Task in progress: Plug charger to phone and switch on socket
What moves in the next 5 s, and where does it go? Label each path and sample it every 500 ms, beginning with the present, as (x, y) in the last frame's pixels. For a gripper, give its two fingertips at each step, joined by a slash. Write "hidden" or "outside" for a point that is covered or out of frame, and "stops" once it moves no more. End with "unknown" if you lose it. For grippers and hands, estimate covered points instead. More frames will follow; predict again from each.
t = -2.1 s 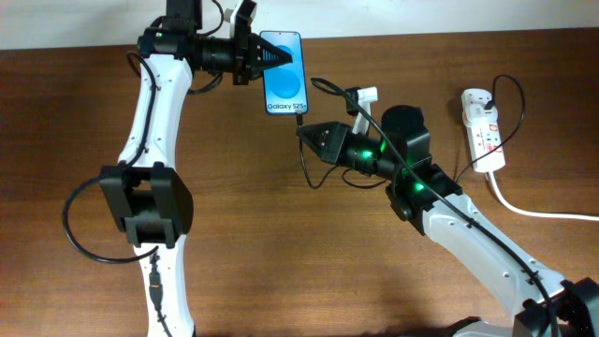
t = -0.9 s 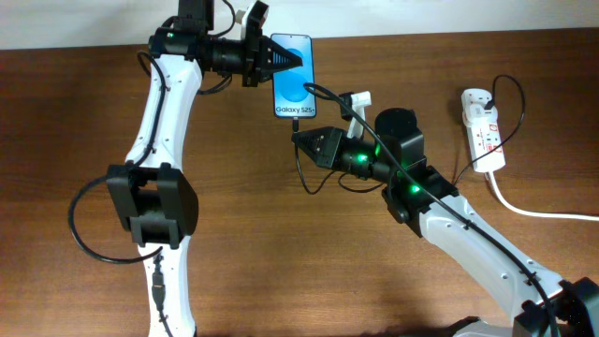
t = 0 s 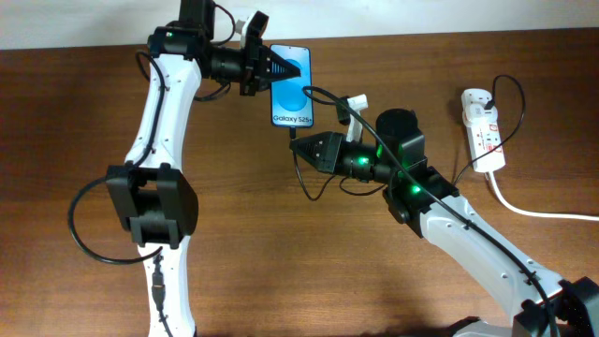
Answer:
blue-screen Galaxy phone: (291, 86) (285, 100) (280, 138) (276, 149) (272, 151) stops
black charger cable: (410, 175) (408, 182) (408, 188) stops
robot's left gripper: (299, 73)/(299, 73) (284, 80)/(285, 79) (283, 131)/(284, 130) (275, 144)/(287, 137) (215, 142)/(247, 137) (177, 68)/(225, 59) stops
robot's right gripper: (295, 143)/(295, 143) (316, 128)/(333, 136) (336, 146)/(363, 157) (338, 147)/(366, 159) (359, 143)/(397, 152) outside (524, 118)/(550, 145) (499, 120)/(528, 144) (497, 122)/(528, 146) (498, 127)/(530, 153) (555, 47)/outside

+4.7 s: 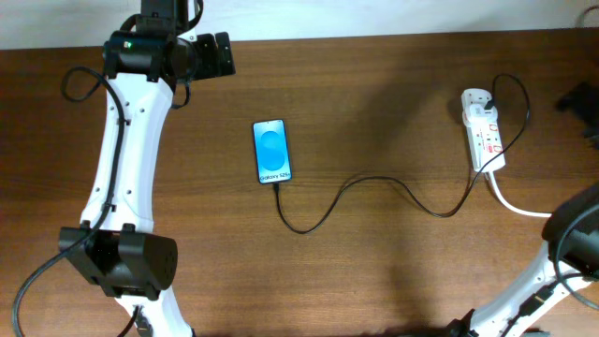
robot's left gripper: (177, 68)/(225, 59) (177, 68)/(225, 59) (177, 68)/(225, 59) (177, 68)/(225, 59) (177, 68)/(225, 59) (177, 68)/(225, 59) (177, 68)/(225, 59) (178, 86)/(226, 78) (123, 131)/(183, 122) (131, 202)/(188, 199) (142, 215)/(194, 214)
robot's right gripper: (565, 110)/outside (493, 28)/(548, 39) (450, 67)/(514, 46) (454, 98)/(523, 81) (425, 194)/(479, 183) (419, 205)/(468, 197) stops

